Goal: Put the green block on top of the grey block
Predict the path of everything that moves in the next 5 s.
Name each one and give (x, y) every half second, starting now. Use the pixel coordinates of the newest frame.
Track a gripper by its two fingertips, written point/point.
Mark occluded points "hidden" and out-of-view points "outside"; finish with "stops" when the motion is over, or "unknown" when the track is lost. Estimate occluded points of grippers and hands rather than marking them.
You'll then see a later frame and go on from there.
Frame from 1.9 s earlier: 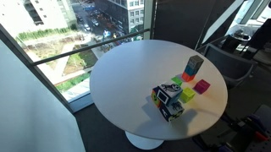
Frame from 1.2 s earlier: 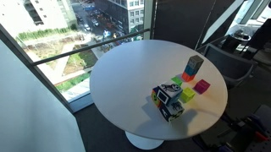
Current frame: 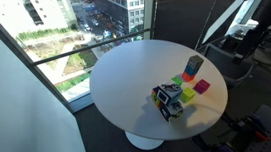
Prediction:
gripper: (248, 55)/(236, 64) (239, 56)/(227, 64) (233, 58)/(221, 65) (233, 58)/(221, 65) (226, 59)/(214, 66) (216, 63)/(204, 71) (210, 68)/(198, 75) (201, 70)/(189, 77) (194, 72)/(183, 79) (191, 74)/(179, 80) (188, 75)/(177, 81)

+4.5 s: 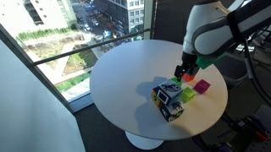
green block: (176, 83) (176, 83) (176, 83) (176, 83) (176, 83) (176, 83) (176, 82) (175, 82) (176, 79) (179, 75) (182, 69)
gripper: (190, 74)/(179, 80) (188, 75)/(176, 81) (186, 76)/(174, 82) (186, 76)/(174, 82) (186, 77)/(174, 83) (184, 78)/(173, 83) (183, 78)/(171, 83) (180, 80)/(173, 83) (180, 76)/(174, 79) (183, 72)/(176, 75) (186, 66)/(179, 69)

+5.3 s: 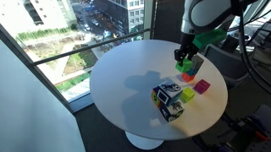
green block: (184, 65) (188, 59) (194, 54) (198, 52) (199, 53) stops
gripper: (188, 62)/(181, 65) (193, 56)/(185, 59) (198, 51)/(190, 54) (203, 49)/(195, 52) (204, 50)/(196, 53) (204, 51)/(197, 54) (207, 49)/(196, 55) (209, 48)/(196, 53) (211, 46)/(198, 50) (221, 45)/(208, 50) (232, 46)/(217, 51)

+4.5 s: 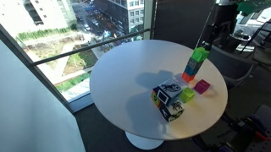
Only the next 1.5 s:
gripper: (222, 45)/(208, 50) (232, 46)/(218, 51) (238, 43)/(223, 48) (238, 41)/(223, 45)

